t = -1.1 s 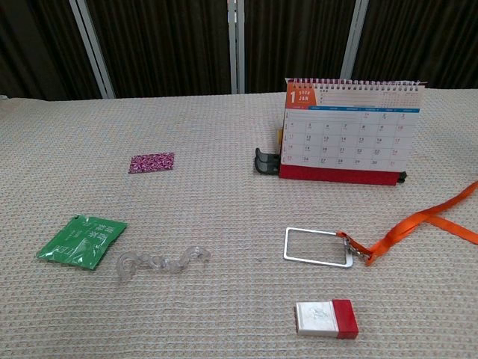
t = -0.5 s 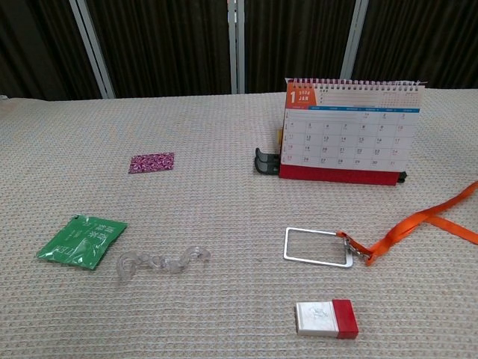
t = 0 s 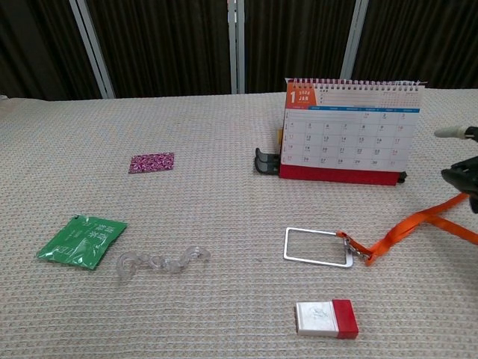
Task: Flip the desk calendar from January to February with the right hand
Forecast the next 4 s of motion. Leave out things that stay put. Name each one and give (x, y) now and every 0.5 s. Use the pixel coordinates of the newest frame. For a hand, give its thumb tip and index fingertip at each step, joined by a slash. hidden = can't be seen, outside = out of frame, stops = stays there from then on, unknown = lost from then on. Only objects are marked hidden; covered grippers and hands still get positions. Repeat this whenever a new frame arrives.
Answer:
desk calendar: (349, 132) (349, 132) (349, 132) (347, 131) (344, 128) (344, 125) (346, 112) (345, 115) (344, 129)
right robot hand: (435, 133)/(443, 174) (396, 155)/(401, 179) (393, 162)/(396, 181) (388, 164)/(389, 183) (369, 158)/(369, 178) (357, 111)/(354, 134) (396, 4)/(386, 32) (399, 22)/(395, 46) (386, 49)/(388, 63)

